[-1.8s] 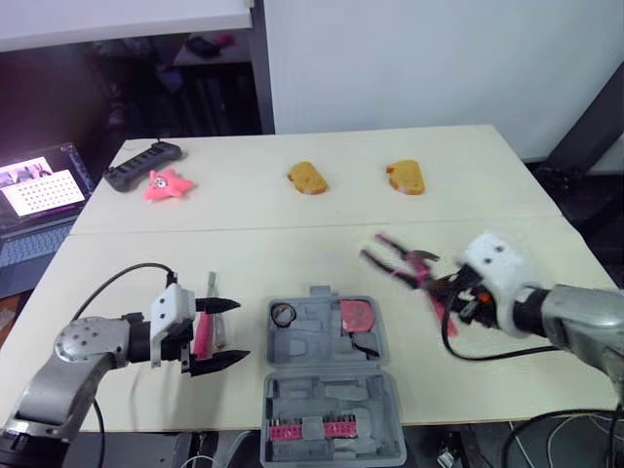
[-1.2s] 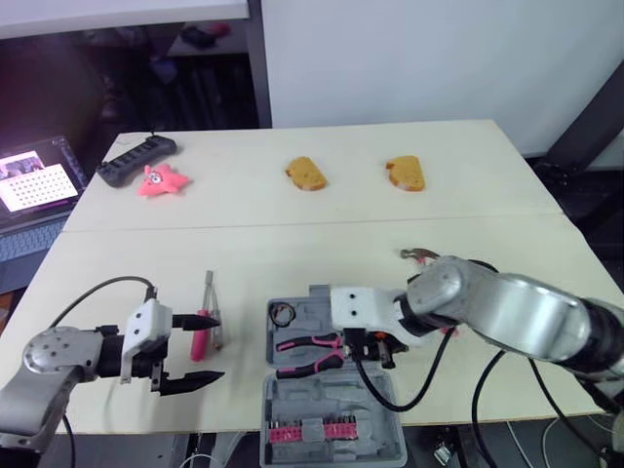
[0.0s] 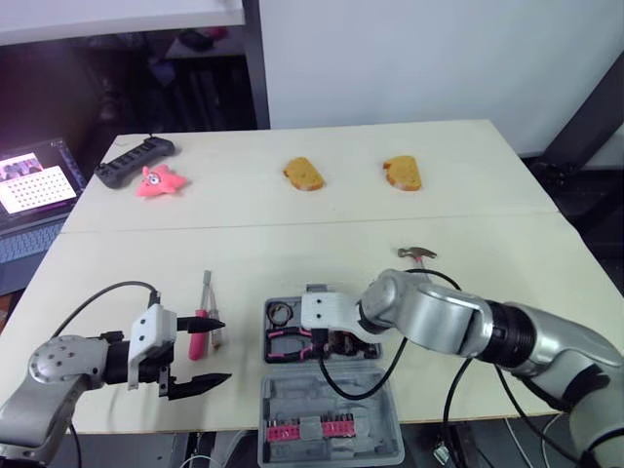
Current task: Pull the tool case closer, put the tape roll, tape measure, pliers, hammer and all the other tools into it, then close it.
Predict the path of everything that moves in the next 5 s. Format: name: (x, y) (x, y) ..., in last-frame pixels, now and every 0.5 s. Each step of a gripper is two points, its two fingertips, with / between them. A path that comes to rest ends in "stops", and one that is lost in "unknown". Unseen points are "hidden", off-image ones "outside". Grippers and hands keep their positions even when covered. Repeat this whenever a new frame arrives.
left gripper: (226, 325)/(232, 374) (225, 322)/(232, 371) (225, 320)/(233, 369) (225, 318)/(233, 367) (225, 318)/(234, 366) (225, 317)/(234, 365) (226, 317)/(235, 365) (227, 317)/(236, 365) (228, 317)/(237, 365) (228, 319)/(237, 366) (243, 354)/(247, 376)
right gripper: (331, 339)/(331, 347) (322, 339)/(320, 353) (312, 330)/(313, 340) (307, 327)/(309, 334) (306, 328)/(308, 334) (306, 330)/(307, 336) (308, 338)/(309, 344) (310, 346)/(311, 352) (312, 353)/(312, 359) (313, 353)/(313, 359) (362, 360)/(362, 365)

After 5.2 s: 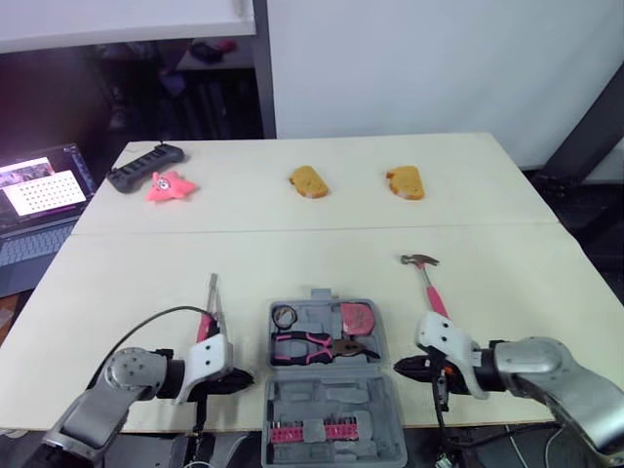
pink and black pliers: (322, 348) (325, 345) (326, 328) (326, 302) (324, 288) (320, 296) (318, 301) stops
grey tool case: (332, 380) (335, 377) (335, 358) (334, 328) (331, 313) (328, 321) (326, 328) stops
black tape roll: (284, 316) (287, 313) (290, 298) (294, 274) (293, 262) (289, 270) (288, 275) stops
pink tape measure: (357, 318) (360, 316) (360, 301) (359, 279) (358, 267) (353, 274) (353, 279) stops
left gripper: (253, 377)/(254, 381) (271, 368)/(273, 371) (280, 346)/(282, 349) (283, 316)/(285, 319) (283, 300)/(285, 303) (279, 311)/(281, 314) (277, 316)/(279, 319) (276, 317)/(278, 320) (258, 317)/(260, 321) (238, 315)/(246, 321) (225, 312)/(243, 321)
right gripper: (394, 365)/(394, 369) (386, 363)/(386, 367) (380, 345)/(380, 349) (375, 315)/(375, 320) (371, 299)/(371, 304) (369, 305)/(369, 310) (367, 310)/(367, 315) (367, 311)/(367, 316) (390, 305)/(390, 309) (409, 293)/(405, 305) (413, 280)/(403, 305)

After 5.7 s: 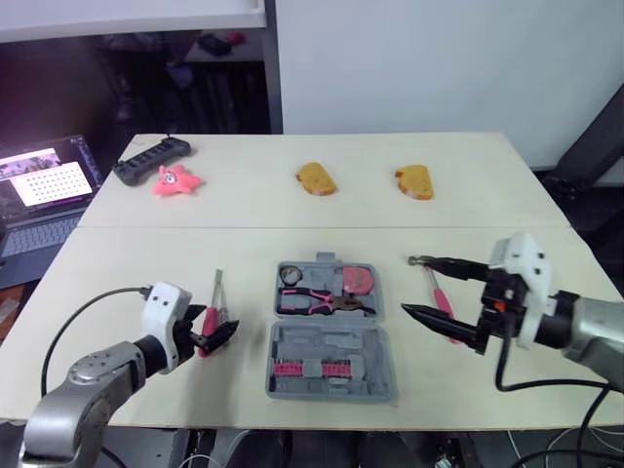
clear tester screwdriver: (223, 314) (229, 313) (235, 312) (236, 310) (237, 296) (255, 295) (309, 325) (318, 330) stops
left gripper: (208, 307)/(239, 321) (219, 309)/(246, 320) (230, 311)/(253, 318) (232, 313)/(247, 317) (231, 302)/(240, 304) (255, 296)/(258, 302) (297, 325)/(298, 331) (311, 326)/(311, 331) (317, 327)/(316, 332) stops
right gripper: (420, 261)/(401, 305) (412, 269)/(393, 312) (404, 277)/(385, 320) (401, 279)/(382, 322) (403, 279)/(383, 322) (403, 283)/(382, 325) (400, 293)/(377, 334) (395, 296)/(373, 337) (392, 298)/(370, 339) (390, 300)/(367, 339) (387, 300)/(364, 339)

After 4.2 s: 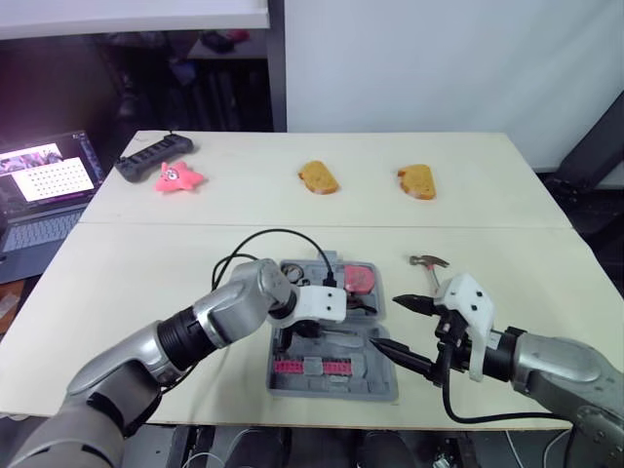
left gripper: (320, 329)/(319, 334) (320, 329)/(319, 333) (319, 324)/(318, 330) (316, 322)/(315, 327) (319, 318)/(318, 323) (318, 317)/(318, 325) (312, 308)/(314, 329) (297, 299)/(297, 323) (307, 309)/(306, 324) (316, 319)/(315, 324) (323, 324)/(322, 327)

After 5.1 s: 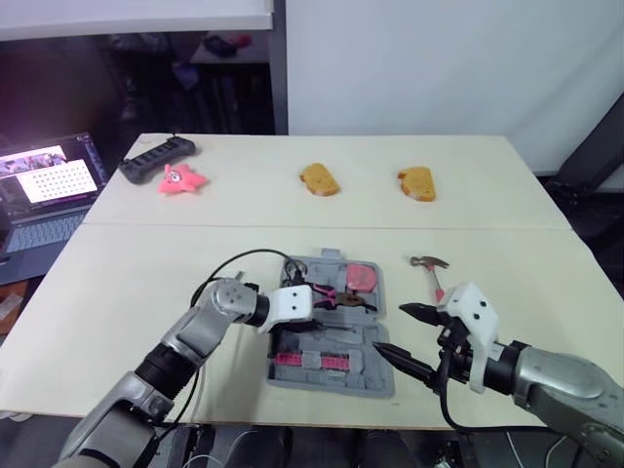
pink and black pliers: (326, 297) (324, 296) (322, 296) (320, 296) (318, 296) stops
grey tool case: (331, 325) (328, 325) (326, 324) (323, 324) stops
black tape roll: (296, 269) (293, 269) (291, 269) (288, 270) (287, 270) stops
pink tape measure: (361, 277) (359, 277) (356, 276) (354, 276) (352, 275) stops
clear tester screwdriver: (317, 327) (314, 327) (312, 326) (310, 326) stops
pink-handled screwdriver: (213, 312) (210, 314) (206, 315) (204, 316) (203, 316) (198, 319) stops
pink-handled hammer: (442, 296) (440, 296) (437, 294) (435, 293) (433, 292) (428, 290) (429, 290) (440, 345) (433, 356) stops
left gripper: (325, 325)/(324, 328) (296, 288)/(296, 292) (119, 308)/(139, 339) (108, 309)/(133, 338) (223, 300)/(244, 336) (258, 290)/(278, 331) (258, 292)/(278, 333) (262, 292)/(283, 331) (264, 291)/(284, 331) (265, 291)/(285, 330) (265, 303)/(281, 349)
right gripper: (398, 307)/(371, 343) (426, 302)/(399, 337) (535, 336)/(498, 366) (546, 335)/(511, 366) (458, 300)/(438, 297) (434, 274)/(409, 282) (421, 263)/(409, 266) (430, 313)/(417, 316) (431, 323)/(412, 326) (441, 305)/(413, 318) (439, 298)/(414, 312)

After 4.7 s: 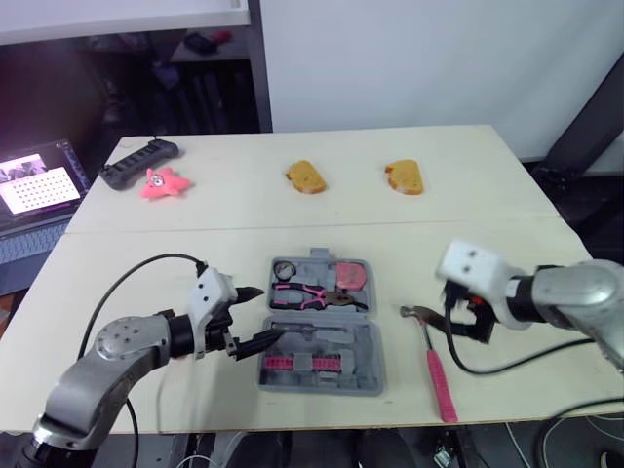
pink-handled hammer: (434, 362) (431, 358) (429, 347) (430, 325) (430, 302) (420, 310) (413, 314) (411, 313) (409, 312) (403, 295) (379, 276)
left gripper: (264, 292)/(286, 330) (265, 311)/(278, 362) (264, 321)/(273, 379) (260, 317)/(269, 373) (255, 313)/(265, 368) (255, 315)/(263, 369) (255, 315)/(262, 369) (256, 312)/(262, 365) (258, 308)/(263, 361) (252, 304)/(258, 354) (234, 301)/(243, 347)
right gripper: (447, 291)/(415, 310) (434, 303)/(412, 314) (429, 311)/(416, 316) (437, 309)/(430, 316) (446, 308)/(445, 317) (431, 320)/(424, 327) (422, 327)/(412, 333) (422, 329)/(411, 335) (421, 331)/(409, 337) (416, 310)/(406, 317) (392, 279)/(388, 286)

